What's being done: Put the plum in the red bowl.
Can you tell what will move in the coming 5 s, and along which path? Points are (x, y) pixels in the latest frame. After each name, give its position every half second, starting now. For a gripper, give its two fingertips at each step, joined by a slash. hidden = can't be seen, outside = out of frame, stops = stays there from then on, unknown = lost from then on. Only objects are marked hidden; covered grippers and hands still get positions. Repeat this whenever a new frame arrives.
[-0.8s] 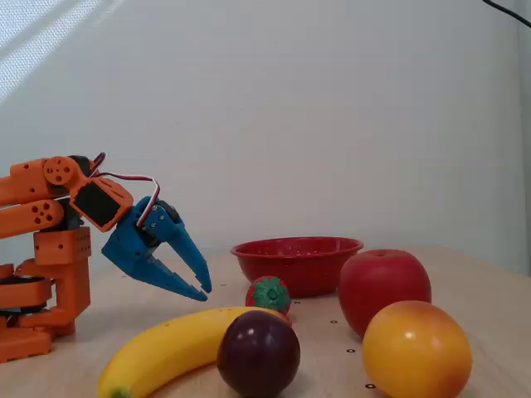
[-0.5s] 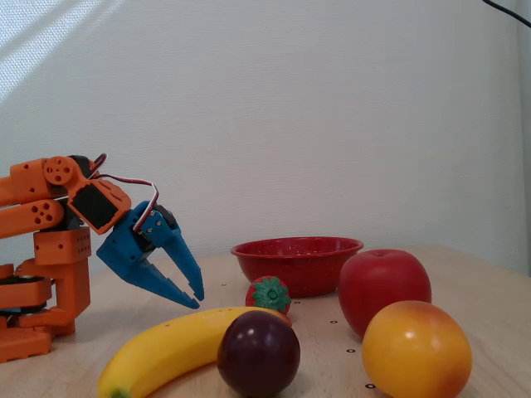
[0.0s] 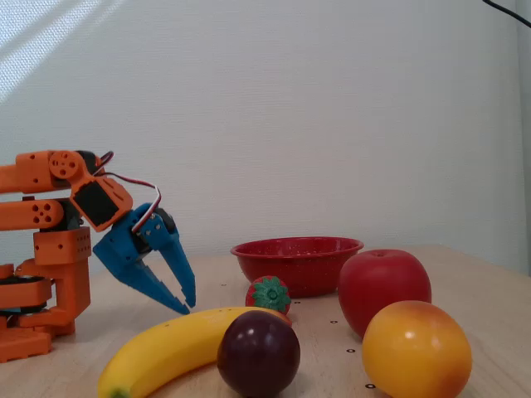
dark purple plum: (259, 353) (259, 353) (259, 353) (259, 353) (259, 353) (259, 353) (257, 353) (253, 352) (248, 351) (262, 290) (289, 201)
blue robot gripper: (187, 313)/(192, 306) (185, 265)/(191, 259) (190, 268)/(246, 257) (196, 280)/(298, 265) (204, 322)/(326, 304) (200, 347)/(327, 329) (194, 360)/(318, 344) (197, 365)/(309, 352) (200, 370)/(300, 361) (217, 313)/(315, 299) (257, 225)/(332, 201)

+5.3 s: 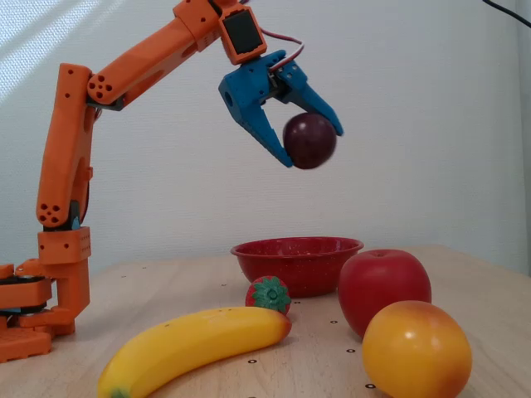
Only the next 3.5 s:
dark purple plum: (309, 141) (277, 174) (285, 225) (290, 271) (290, 270) (290, 270) (291, 270) (285, 270)
blue robot gripper: (290, 166)/(341, 134) (259, 192)/(300, 169) (265, 241)/(309, 227) (274, 231)/(310, 216) (279, 161)/(285, 156) (236, 142)/(241, 135) (202, 203)/(206, 195) (211, 260)/(213, 253)

